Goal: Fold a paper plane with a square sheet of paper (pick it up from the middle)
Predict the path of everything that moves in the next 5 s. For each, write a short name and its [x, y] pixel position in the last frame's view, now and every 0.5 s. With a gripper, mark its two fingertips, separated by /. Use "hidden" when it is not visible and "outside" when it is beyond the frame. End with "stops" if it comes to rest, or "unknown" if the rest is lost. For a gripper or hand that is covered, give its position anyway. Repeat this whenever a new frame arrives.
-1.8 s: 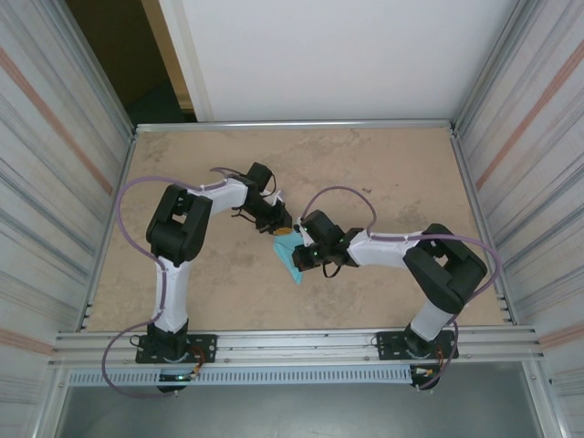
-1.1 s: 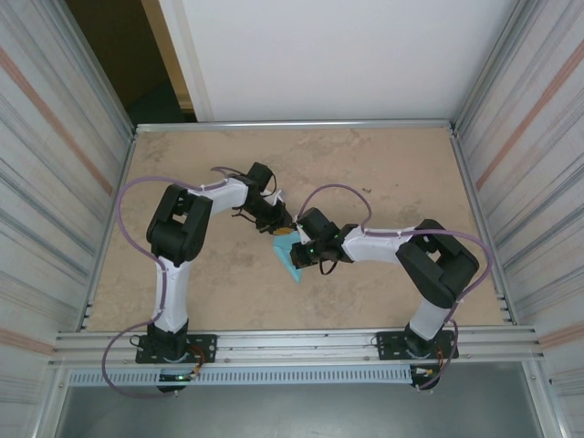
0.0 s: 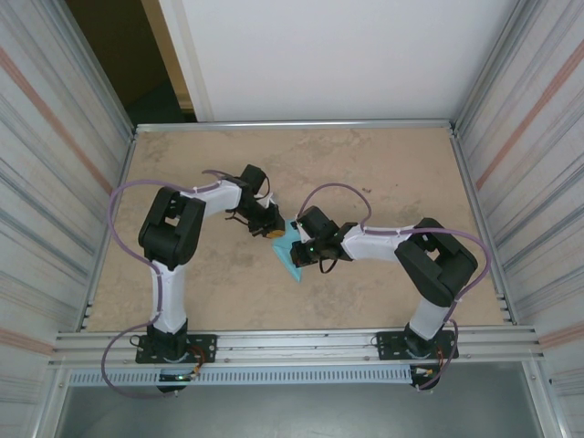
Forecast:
robot's left gripper: [282, 235]/[285, 234] [283, 235]/[285, 234] [282, 233]/[285, 231] [272, 241]/[276, 238] [282, 248]/[283, 247] [286, 252]/[287, 251] [283, 257]/[284, 256] [282, 258]/[283, 257] [283, 257]/[284, 257] [286, 248]/[287, 247] [283, 254]/[285, 253]

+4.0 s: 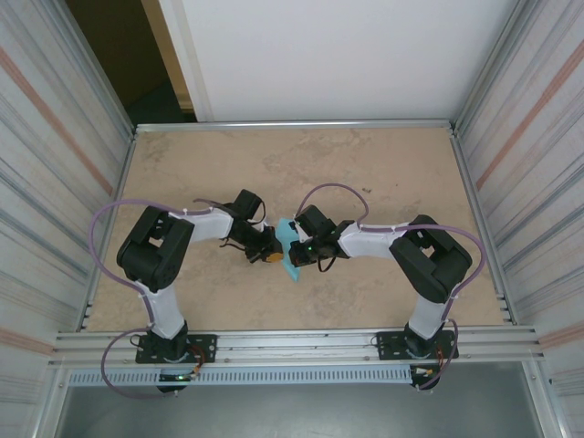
robot's right gripper: [293, 258]/[293, 258] [293, 258]/[293, 258] [293, 258]/[293, 258] [293, 258]/[294, 258] [295, 241]/[305, 241] [289, 256]/[291, 256] [286, 257]/[287, 258] [287, 260]/[288, 260] [290, 260]/[291, 260] [290, 261]/[291, 261] [292, 265]/[293, 265]

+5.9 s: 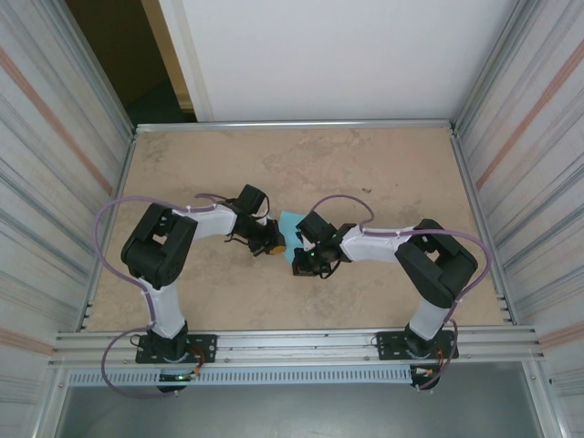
robot's left gripper: [284, 249]/[285, 249] [284, 250]/[285, 249] [285, 249]/[286, 248] [286, 244]/[288, 243] [288, 249]/[289, 248] [288, 251]/[289, 250] [280, 243]/[281, 242] [261, 225]/[263, 224] [255, 227]/[265, 220] [259, 234]/[269, 227] [269, 243]/[276, 238]
robot's right gripper: [296, 273]/[296, 273] [298, 265]/[298, 265] [293, 264]/[293, 264] [294, 264]/[294, 264] [294, 265]/[294, 265] [294, 265]/[294, 265] [293, 265]/[293, 265] [294, 267]/[294, 267] [292, 251]/[298, 253] [297, 262]/[302, 263] [298, 262]/[302, 263]

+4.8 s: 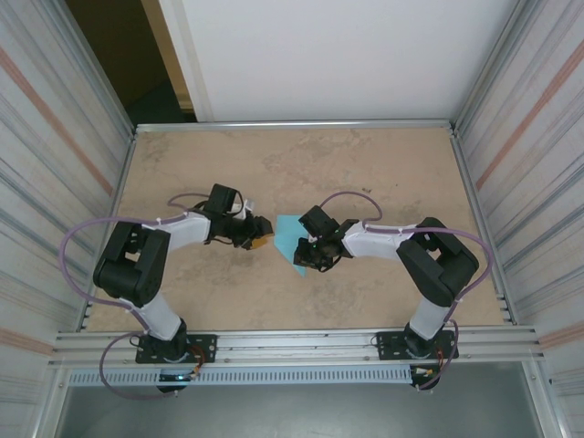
light blue folded paper: [292, 239] [292, 239] [292, 239] [292, 239] [292, 236] [281, 222] stops
robot's left gripper: [267, 240]/[274, 234] [273, 248]/[279, 243] [277, 245]/[282, 241] [282, 246]/[287, 242] [284, 243]/[285, 243] [277, 227]/[277, 227] stops
robot's right gripper: [298, 262]/[302, 263] [298, 262]/[302, 263] [298, 261]/[302, 262] [299, 261]/[302, 262] [301, 259]/[307, 261] [293, 245]/[304, 242] [286, 242]/[296, 238] [287, 240]/[295, 236] stops

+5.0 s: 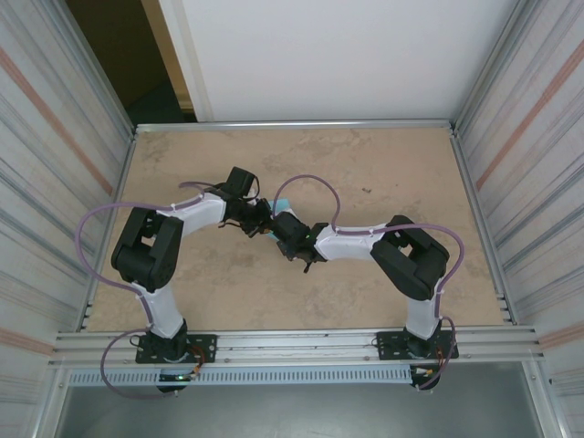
light blue folded paper: [279, 221] [279, 226] [283, 230] [286, 233] stops
robot's left gripper: [277, 226]/[278, 225] [267, 224]/[274, 216] [253, 219]/[261, 209] [272, 231]/[278, 224] [280, 238]/[287, 232] [283, 236]/[291, 229] [282, 238]/[292, 231] [281, 239]/[292, 234] [281, 242]/[292, 236] [281, 242]/[292, 236] [282, 237]/[293, 231]
robot's right gripper: [291, 240]/[296, 238] [291, 244]/[293, 243] [294, 246]/[294, 246] [295, 249]/[295, 249] stops

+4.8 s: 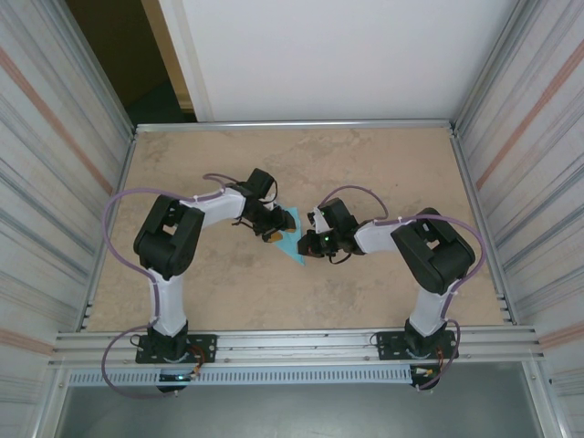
robot's left gripper: [282, 239]/[293, 233] [282, 216]/[291, 211] [287, 225]/[290, 222] [291, 227]/[293, 225] [293, 233]/[295, 232] [292, 233]/[293, 232] [292, 233]/[293, 231] [291, 234]/[293, 233] [291, 235]/[293, 233] [293, 233]/[296, 231] [295, 229]/[298, 227]
robot's right gripper: [297, 250]/[298, 250] [297, 250]/[298, 250] [299, 251]/[299, 251] [299, 252]/[299, 252] [298, 251]/[299, 252] [297, 250]/[299, 252] [300, 251]/[304, 253] [301, 259]/[304, 260] stops

